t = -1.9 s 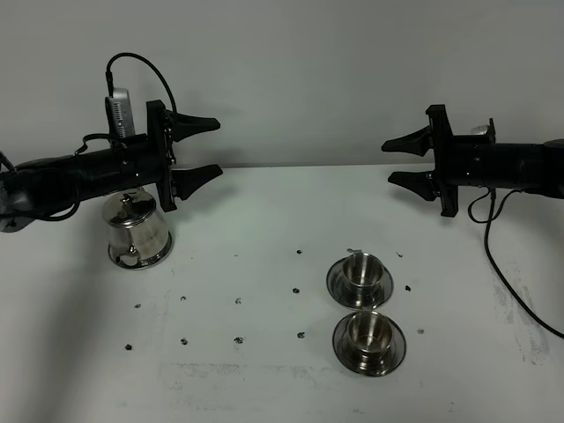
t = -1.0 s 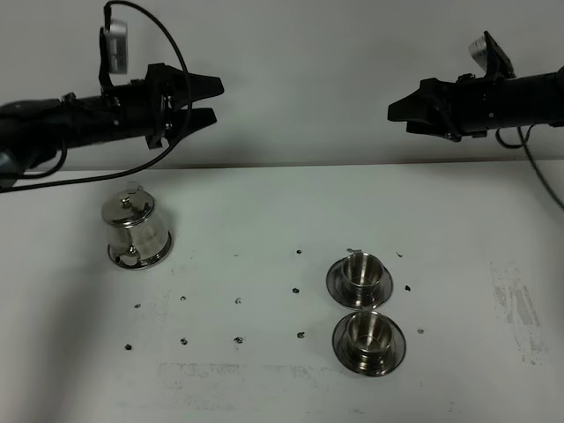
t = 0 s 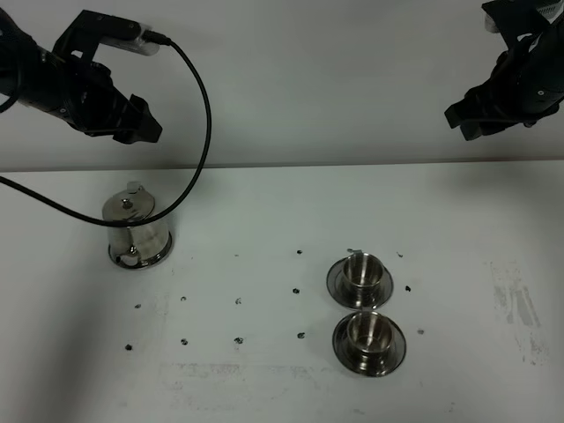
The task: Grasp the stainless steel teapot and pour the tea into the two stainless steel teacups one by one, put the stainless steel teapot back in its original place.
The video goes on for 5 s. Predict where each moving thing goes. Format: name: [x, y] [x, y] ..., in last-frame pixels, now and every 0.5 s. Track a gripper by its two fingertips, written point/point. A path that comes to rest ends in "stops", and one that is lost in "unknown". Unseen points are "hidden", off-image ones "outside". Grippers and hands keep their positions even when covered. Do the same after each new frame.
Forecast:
left gripper: [159, 136]/[156, 132] [127, 139]/[122, 134] [119, 145]/[114, 138] [112, 145]/[107, 138] [111, 144]/[106, 138] [110, 144]/[105, 138] [109, 144]/[104, 137] [108, 138]/[101, 139] [114, 123]/[106, 133] [171, 146]/[163, 161] [168, 171]/[155, 185]
right gripper: [447, 119]/[464, 133] [491, 138]/[527, 152] outside outside outside outside outside outside outside outside outside

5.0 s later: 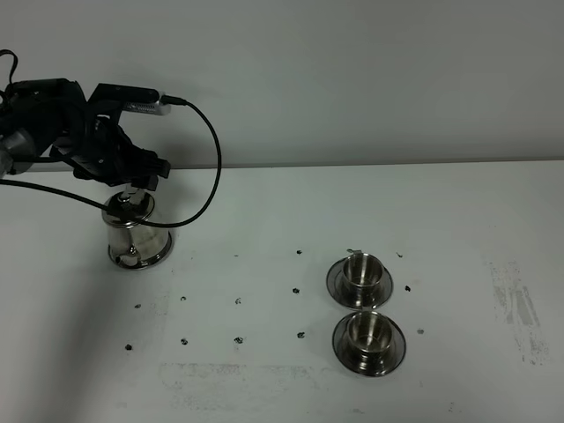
stainless steel teapot: [135, 226] [134, 226] [133, 226] [131, 227] [127, 228] [125, 228] [125, 228] [125, 228] [126, 231] stops
left gripper: [168, 171]/[155, 185] [160, 175]/[144, 187] [151, 179]/[132, 188] [139, 183]/[120, 191] [125, 189]/[111, 199] [105, 185]/[90, 196] [101, 179]/[87, 191] [113, 187]/[102, 203] [110, 198]/[101, 217] [99, 204]/[91, 226] [96, 206]/[90, 229]

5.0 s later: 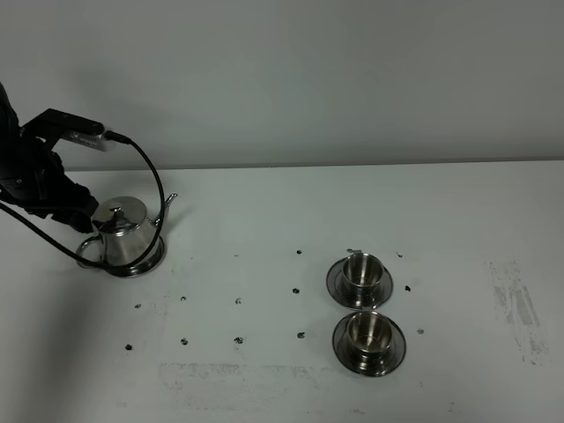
left gripper: [96, 206]/[90, 229] [94, 220]/[89, 242] [74, 181]/[72, 206] [86, 167]/[80, 194] [93, 186]/[88, 211] [100, 205]/[96, 229] [118, 217]/[108, 241] [134, 228]/[121, 251] [141, 234]/[127, 257] [144, 234]/[127, 257] [145, 241]/[121, 261]

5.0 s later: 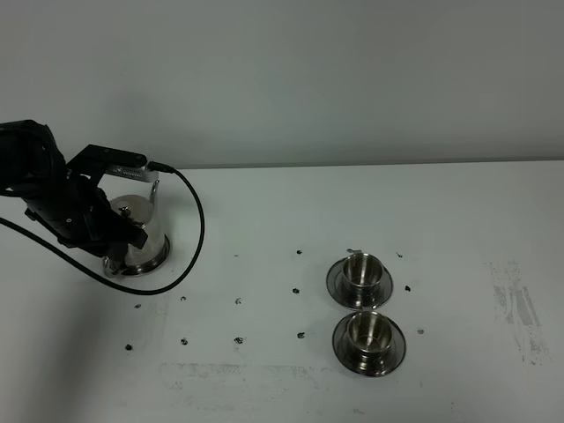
stainless steel teapot: [134, 231] [135, 231] [135, 230] [135, 229] [135, 228] [134, 226] [132, 223] [127, 215] [159, 195] [227, 189] [282, 196]
left gripper: [145, 241]/[121, 261] [147, 241]/[122, 261] [147, 235]/[124, 258] [147, 228]/[126, 253] [148, 222]/[128, 247] [146, 219]/[125, 244] [143, 219]/[118, 242] [136, 215]/[111, 232] [154, 207]/[133, 214] [210, 202]/[198, 210] [257, 204]/[249, 213]

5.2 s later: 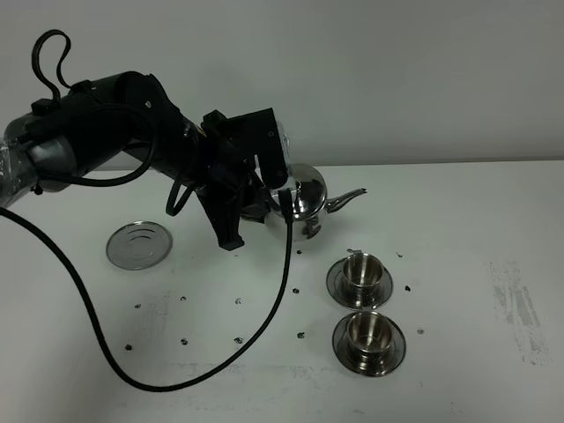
stainless steel teapot: [297, 203] [298, 228] [297, 248] [302, 259] [305, 271] [305, 273] [303, 269] [303, 265] stops
left gripper: [270, 208]/[263, 217] [271, 223]/[265, 232] [272, 237]/[266, 245] [278, 244]/[271, 251] [282, 252]/[274, 260] [282, 253]/[274, 261] [281, 250]/[273, 258] [280, 246]/[272, 254] stops

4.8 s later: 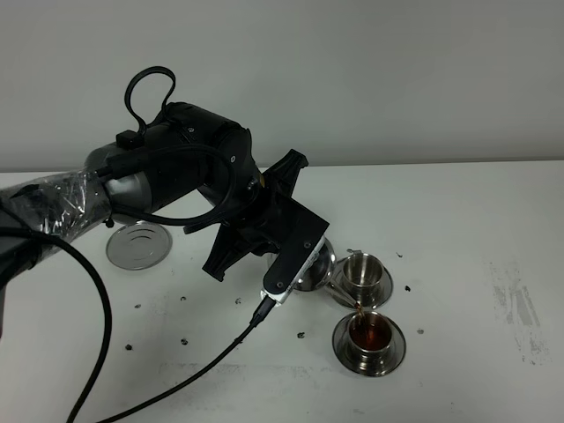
stainless steel teapot: [304, 262] [307, 261] [308, 261] [309, 262] [309, 263] [309, 267] [304, 267] [280, 292] [278, 295] [292, 291] [281, 318]
left gripper: [281, 242]/[273, 250] [284, 241]/[276, 249] [285, 242]/[277, 250] [286, 242]/[278, 250] [285, 246]/[277, 254] [282, 252]/[275, 261] [272, 262]/[265, 271] [252, 298]/[246, 308] [252, 306]/[249, 316] [266, 308]/[262, 319] [257, 335]/[253, 346]

